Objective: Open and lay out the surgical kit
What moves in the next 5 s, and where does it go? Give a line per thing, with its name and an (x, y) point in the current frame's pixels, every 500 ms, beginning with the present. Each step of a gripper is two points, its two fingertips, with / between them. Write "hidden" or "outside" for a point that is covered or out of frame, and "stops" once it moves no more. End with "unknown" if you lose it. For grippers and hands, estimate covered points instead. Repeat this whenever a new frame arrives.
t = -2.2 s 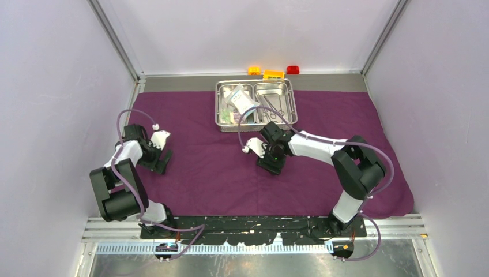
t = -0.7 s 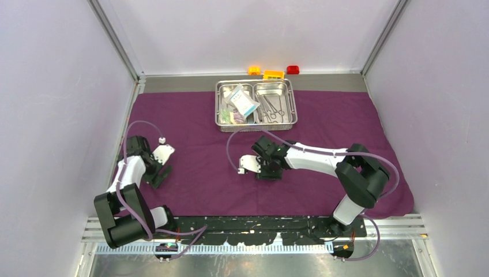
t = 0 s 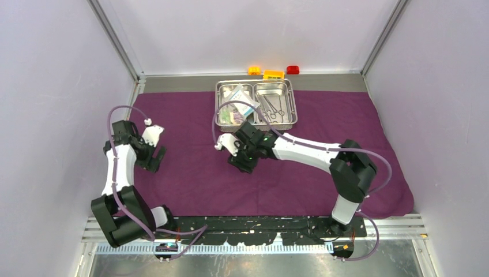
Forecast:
robot's left gripper: (140, 161)/(157, 169) (128, 169)/(147, 174) (133, 176)/(150, 182) (133, 175)/(150, 182) (130, 178)/(145, 189) (125, 169)/(142, 178) (138, 145)/(157, 150) (167, 118)/(186, 122) (211, 96)/(226, 101) (242, 101)/(253, 110) (244, 107)/(250, 113)
robot's right gripper: (241, 171)/(244, 162) (229, 185)/(231, 176) (228, 186)/(230, 177) (226, 190)/(227, 182) (224, 199)/(224, 191) (232, 203)/(232, 194) (247, 153)/(252, 144) (280, 118)/(293, 110) (302, 112)/(319, 108) (304, 116)/(320, 112) (304, 117)/(319, 112)

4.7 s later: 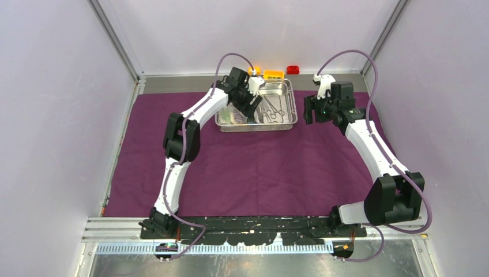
white and blue sealed pouch: (242, 102) (243, 101) (244, 101) (236, 116) (211, 166) (209, 170) stops
robot's left gripper: (243, 106)/(253, 115) (246, 107)/(248, 110) (249, 104)/(250, 105) (234, 120)/(234, 122) (207, 175)/(207, 176) (206, 177)/(206, 179) (202, 180)/(202, 182) (207, 159)/(208, 181) (221, 108)/(235, 123) (226, 109)/(242, 114) (232, 115)/(244, 118)

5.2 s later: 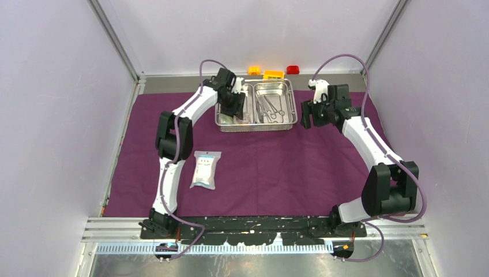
clear packet of pink items: (238, 116) (241, 114) (208, 145) (185, 168) stops
robot's left gripper: (234, 117)/(242, 118) (237, 110)/(238, 110) (203, 120)/(205, 121) (181, 167)/(183, 167) (178, 165)/(179, 165) (178, 168)/(183, 170) (170, 153)/(187, 160) (208, 107)/(222, 114) (226, 110)/(238, 117) (226, 114)/(235, 120) (232, 117)/(232, 117)

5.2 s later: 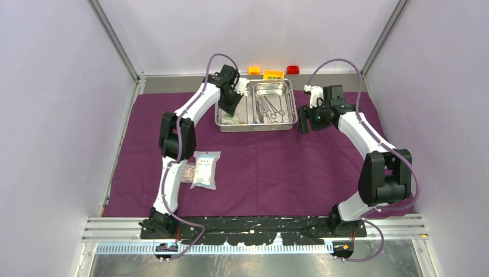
clear packet of green items: (230, 117) (221, 109) (168, 157) (162, 168) stops
robot's left gripper: (233, 115)/(233, 115) (225, 106)/(226, 106) (172, 154)/(172, 154) (165, 168)/(165, 168) (167, 168)/(170, 170) (160, 155)/(174, 163) (157, 131)/(177, 140) (170, 111)/(189, 115) (173, 108)/(190, 112) (178, 117)/(194, 119) (179, 115)/(195, 116)
robot's right gripper: (299, 130)/(313, 126) (299, 130)/(313, 126) (298, 130)/(311, 126) (297, 131)/(310, 127) (297, 131)/(310, 127) (297, 132)/(310, 128) (298, 131)/(311, 127) (287, 111)/(300, 107) (263, 108)/(273, 103) (260, 106)/(269, 103) (259, 108)/(266, 106)

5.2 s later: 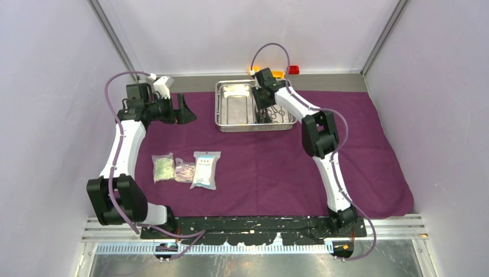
slim metal tweezers: (261, 109) (264, 109) (269, 108) (274, 105) (272, 100) (261, 99) (258, 101) (256, 103) (254, 104) stops
robot's left gripper: (180, 116)/(195, 117) (181, 117)/(196, 117) (184, 114)/(198, 114) (198, 111)/(213, 113) (219, 104)/(231, 107) (240, 101)/(248, 104) (254, 104)/(258, 109) (256, 106)/(257, 109) (255, 108)/(256, 108) (255, 105)/(256, 105) (254, 105)/(255, 105)
robot's right gripper: (260, 108)/(266, 106) (263, 107)/(265, 106) (267, 105)/(267, 105) (272, 94)/(272, 94) (268, 85)/(268, 85) (257, 87)/(257, 87) (247, 90)/(247, 90) stops

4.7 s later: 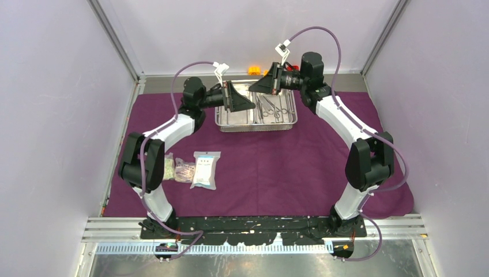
slim metal tweezers: (253, 106) (253, 109) (244, 137) (241, 147) (237, 156) (236, 164) (236, 167) stops
robot's left gripper: (254, 104)/(255, 105) (253, 108)/(253, 108) (246, 137)/(247, 137) (235, 159)/(236, 159) (235, 170)/(236, 170) (234, 171)/(235, 171) (236, 172)/(237, 172) (237, 172)/(240, 172) (237, 172)/(241, 171) (236, 171)/(242, 170) (233, 145)/(250, 144)
robot's right gripper: (249, 89)/(249, 89) (251, 93)/(252, 92) (270, 97)/(279, 94) (288, 122)/(299, 117) (303, 137)/(316, 132) (305, 135)/(318, 130) (304, 137)/(317, 132) (304, 137)/(317, 132) (304, 137)/(317, 132) (303, 135)/(315, 131) (279, 108)/(290, 103)

